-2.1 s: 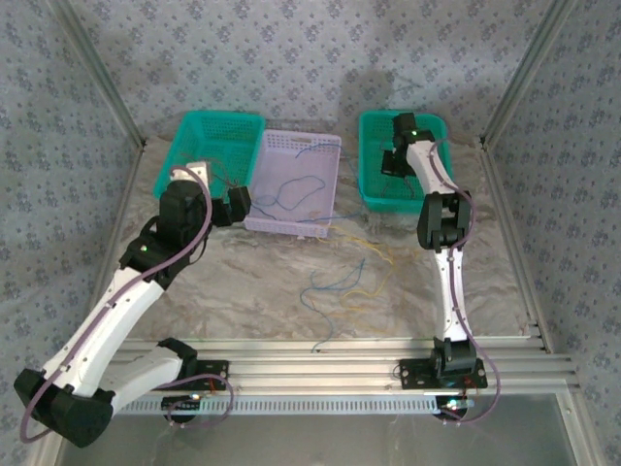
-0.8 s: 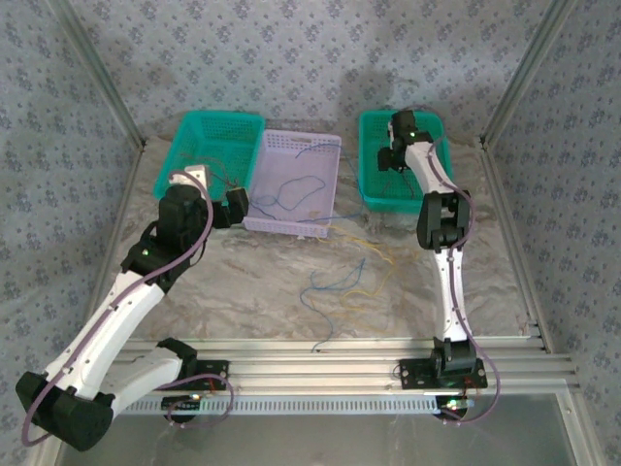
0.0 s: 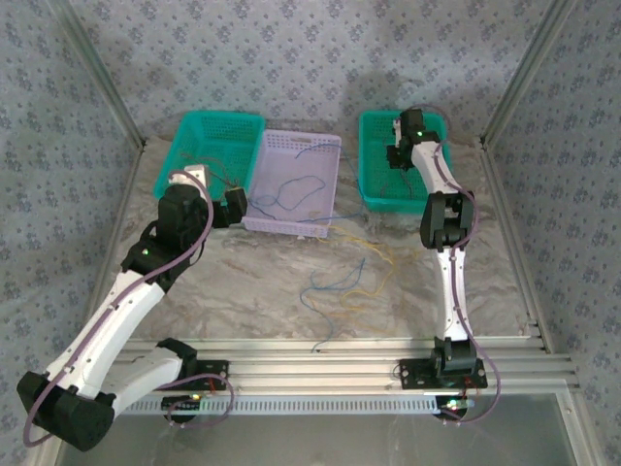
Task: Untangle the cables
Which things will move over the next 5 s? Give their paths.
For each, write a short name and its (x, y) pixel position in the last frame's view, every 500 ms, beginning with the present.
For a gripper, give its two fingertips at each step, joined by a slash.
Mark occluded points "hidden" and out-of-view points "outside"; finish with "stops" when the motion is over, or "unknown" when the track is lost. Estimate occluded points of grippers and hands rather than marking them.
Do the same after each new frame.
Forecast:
red cable: (396, 176) (390, 173) (363, 161) (301, 143) (256, 142) (234, 152) (226, 157) (220, 159) (214, 161) (213, 170) (212, 178)
robot's left gripper: (198, 195)/(236, 191) (199, 195)/(237, 191) (194, 196)/(232, 191) (161, 197)/(201, 185) (161, 199)/(199, 185) (209, 191)/(242, 186) (225, 194)/(243, 191) (222, 189)/(223, 189) (212, 171)/(212, 171) (212, 183)/(213, 183) (213, 181)/(220, 176)
robot's right gripper: (396, 162)/(401, 161) (398, 162)/(398, 162) (404, 105)/(404, 105) (303, 105)/(303, 105) (256, 125)/(256, 125) (241, 131)/(241, 131) (230, 140)/(231, 140) (234, 141)/(240, 142) (319, 106)/(334, 108) (335, 159)/(353, 156) (334, 161)/(339, 160)

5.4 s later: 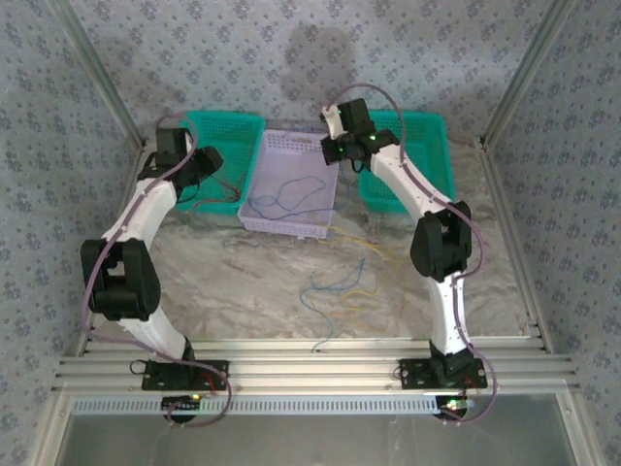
dark blue cable: (313, 190) (307, 193) (300, 195) (294, 198) (298, 195) (301, 192) (303, 189) (304, 187) (304, 187) (305, 187) (317, 186)
yellow cable: (364, 271) (364, 271) (364, 271) (364, 271) (364, 271) (364, 271) (364, 271) (364, 271) (362, 270) (356, 252) (339, 213)
yellow cable: (376, 249) (376, 249) (376, 249) (376, 249) (376, 249) (376, 249) (376, 249) (376, 249) (375, 249) (370, 237) (352, 202)
thin yellow cable: (367, 317) (367, 317) (367, 317) (367, 317) (367, 317) (367, 317) (367, 317) (367, 317) (367, 317) (363, 313) (346, 308)
lilac plastic basket: (293, 183) (293, 183) (293, 183) (293, 183) (293, 183) (293, 183) (293, 183) (293, 183) (293, 183) (295, 183) (307, 186)
robot's left gripper: (206, 167)/(217, 158) (212, 176)/(225, 167) (228, 194)/(241, 187) (236, 201)/(250, 194) (239, 201)/(252, 195) (238, 202)/(252, 195) (238, 204)/(252, 198) (254, 215)/(269, 210) (280, 232)/(296, 230) (292, 241)/(307, 240) (292, 241)/(307, 239)
robot's right gripper: (326, 147)/(327, 147) (293, 141)/(293, 140) (291, 169)/(291, 169) (293, 183)/(293, 182) (292, 182)/(298, 179) (289, 157)/(306, 148) (290, 149)/(309, 139) (337, 200)/(360, 189) (376, 259)/(400, 253) (383, 253)/(383, 253) (366, 210)/(367, 210)

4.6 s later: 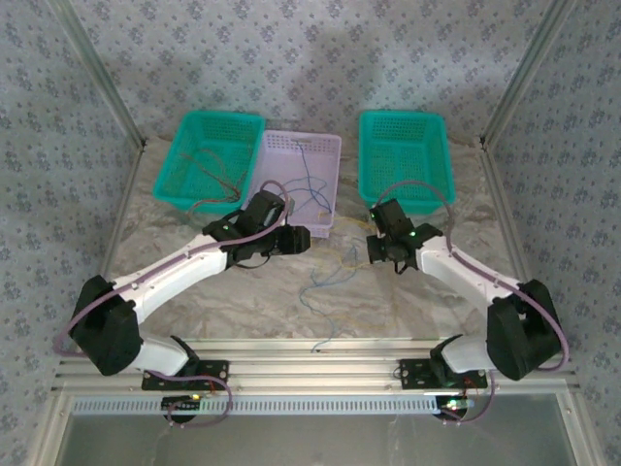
dark blue cable: (306, 187) (320, 185) stops
yellow cable: (354, 248) (335, 204) (326, 209) (320, 213) (321, 211) (318, 214) (316, 213) (310, 213) (303, 216) (295, 218) (289, 224)
yellow cable: (369, 234) (348, 194) (342, 197) (338, 194) (335, 194) (332, 197) (328, 195) (316, 194) (309, 198) (301, 204) (295, 215)
thin yellow cable: (362, 312) (342, 307) (339, 307) (338, 307) (338, 307) (338, 307) (338, 307) (338, 307) (338, 307) (336, 305) (334, 303)
lilac plastic basket: (295, 183) (310, 186) stops
robot's left gripper: (292, 241)/(307, 240) (293, 240)/(308, 239) (302, 226)/(316, 225) (324, 207)/(333, 212) (324, 231)/(338, 237) (310, 225)/(327, 229) (314, 208)/(329, 208) (306, 260)/(312, 260) (296, 247)/(311, 248) (292, 241)/(299, 241) (289, 239)/(289, 239)
robot's right gripper: (380, 247)/(380, 247) (366, 207)/(367, 207) (358, 207)/(358, 207) (355, 206)/(355, 206) (354, 204)/(354, 204) (347, 209)/(347, 209) (343, 210)/(343, 210) (345, 209)/(345, 209) (340, 213)/(341, 213) (326, 220)/(326, 220) (321, 226)/(321, 226)

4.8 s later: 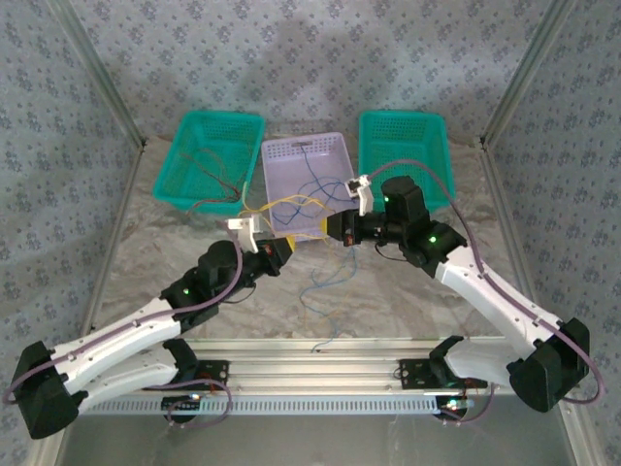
yellow cable: (290, 221) (287, 227) (286, 227) (279, 240) (270, 237) (262, 230) (259, 228) (259, 229) (235, 220) (234, 209) (254, 205)
yellow cable: (296, 212) (293, 219) (294, 217) (318, 247) (316, 249) (309, 246) (306, 244) (305, 239) (309, 209) (355, 165) (387, 137)
thin yellow cable: (334, 303) (334, 303) (334, 303) (337, 308) (338, 309) (338, 309) (338, 309) (338, 309) (343, 308) (361, 304) (360, 294)
robot's left gripper: (292, 239)/(292, 238) (280, 239)/(292, 238) (284, 240)/(285, 240) (273, 241)/(273, 241) (270, 228)/(270, 227) (256, 223)/(256, 223) (257, 224)/(257, 224) (258, 227)/(258, 226) (234, 224)/(234, 224) (224, 223)/(224, 223) (244, 217)/(245, 217)
robot's right gripper: (321, 224)/(322, 224) (319, 233)/(319, 233) (316, 231)/(316, 231) (330, 226)/(342, 224) (321, 260)/(335, 255) (310, 247)/(326, 237) (294, 243)/(309, 230) (292, 227)/(296, 223) (321, 211)/(321, 211) (397, 181)/(397, 181) (406, 149)/(407, 149)

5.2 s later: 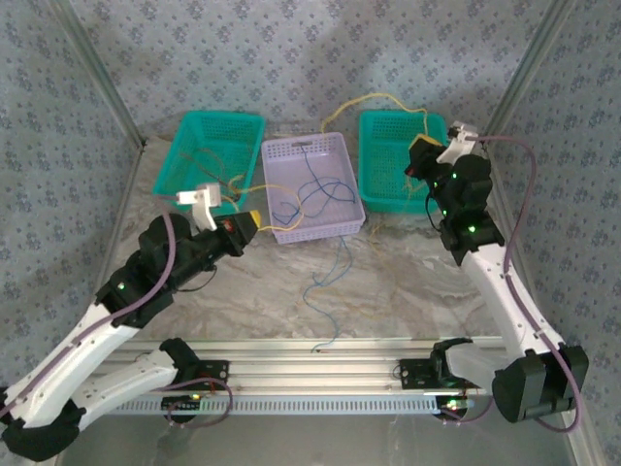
yellow cable: (262, 205) (332, 179) (398, 145) (400, 184) stops
yellow cable: (390, 129) (411, 130) (441, 150) (443, 162) (440, 144) (437, 126) (433, 112) (429, 97) (424, 85) (392, 120) (385, 154)
thin yellow cable: (354, 289) (365, 291) (371, 296) (371, 296) (370, 295) (369, 293) (368, 269) (367, 245) (356, 222) (319, 257) (343, 203)
robot's left gripper: (259, 214)/(259, 214) (326, 182)/(327, 182) (392, 143)/(392, 143) (384, 162)/(404, 163) (389, 180)/(409, 192) (396, 230)/(411, 255) (395, 236)/(407, 253) (387, 245)/(387, 245) (353, 239)/(353, 239) (331, 215)/(332, 215) (356, 156)/(356, 156)
robot's right gripper: (418, 138)/(418, 138) (434, 146)/(435, 146) (465, 167)/(466, 167) (465, 179)/(465, 179) (460, 161)/(460, 161) (456, 148)/(456, 148) (452, 148)/(452, 148) (452, 141)/(453, 141) (445, 109)/(445, 109) (408, 137)/(409, 138) (407, 137)/(422, 145)

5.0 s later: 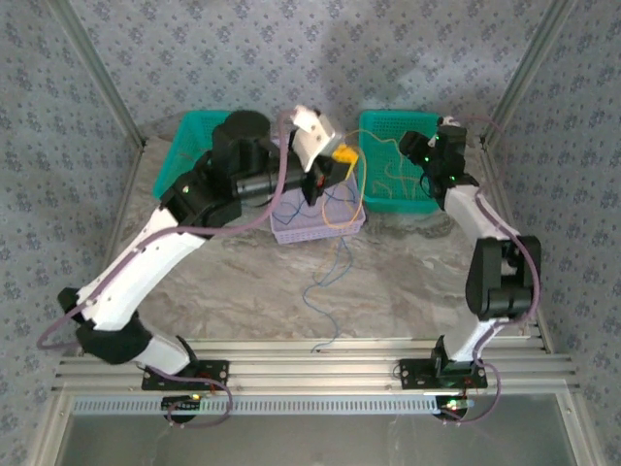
blue cable: (327, 289) (327, 289) (327, 289) (327, 289) (327, 289) (327, 289) (327, 289) (327, 289) (327, 290) (326, 273) (323, 183)
thin yellow cable: (343, 203) (383, 152) (395, 154) (395, 170) (393, 188) (389, 190) stops
robot's left gripper: (355, 158)/(355, 158) (391, 82)/(391, 82) (397, 100)/(397, 100) (388, 133)/(388, 134) (375, 128)/(403, 141) (378, 60)/(415, 82) (332, 216)/(360, 236) (319, 256)/(346, 272) (327, 268)/(336, 273) (335, 267)/(335, 267) (330, 173)/(330, 173)
robot's right gripper: (407, 137)/(421, 145) (407, 165)/(424, 167) (460, 196)/(480, 200) (444, 207)/(463, 210) (431, 207)/(451, 211) (407, 212)/(427, 217) (407, 206)/(426, 213) (409, 204)/(428, 211) stops

